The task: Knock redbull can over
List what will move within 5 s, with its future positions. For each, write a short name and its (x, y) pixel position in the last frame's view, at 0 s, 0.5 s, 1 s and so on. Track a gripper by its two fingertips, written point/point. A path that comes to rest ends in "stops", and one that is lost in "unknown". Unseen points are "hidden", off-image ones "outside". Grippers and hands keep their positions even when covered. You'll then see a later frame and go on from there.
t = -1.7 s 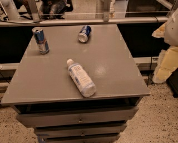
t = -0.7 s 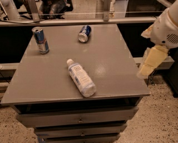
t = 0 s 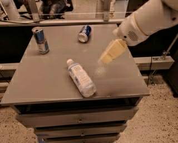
robot gripper with yellow fingers: (101, 63)/(114, 32) (99, 60)/(113, 30) (91, 57)/(105, 26) (75, 51)/(91, 21) (53, 42)/(70, 15) (40, 41)/(59, 14) (40, 42)/(59, 16) (39, 44)/(59, 19) (35, 46)/(54, 22) (32, 47)/(47, 27) (32, 45)/(42, 32)

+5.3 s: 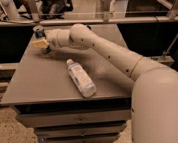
slim blue and silver Red Bull can: (42, 39) (53, 32) (67, 25) (79, 28) (86, 36) (89, 46) (93, 51) (96, 50) (98, 49) (97, 53) (97, 57)
robot gripper with yellow fingers: (33, 43)/(39, 34) (43, 37)/(49, 28) (59, 31)/(64, 23) (73, 36)/(77, 27) (81, 44)/(84, 35) (86, 55)/(88, 45) (91, 60)/(92, 51) (93, 60)/(95, 51) (95, 59)/(97, 49) (95, 63)/(97, 43) (92, 63)/(95, 37)

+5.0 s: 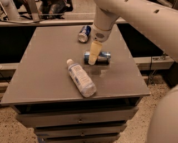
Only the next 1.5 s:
slim blue and silver Red Bull can: (97, 57) (97, 60) stops
robot gripper with yellow fingers: (92, 63)/(95, 37) (94, 61)/(97, 35) (110, 60)/(111, 34) (128, 56)/(133, 31)

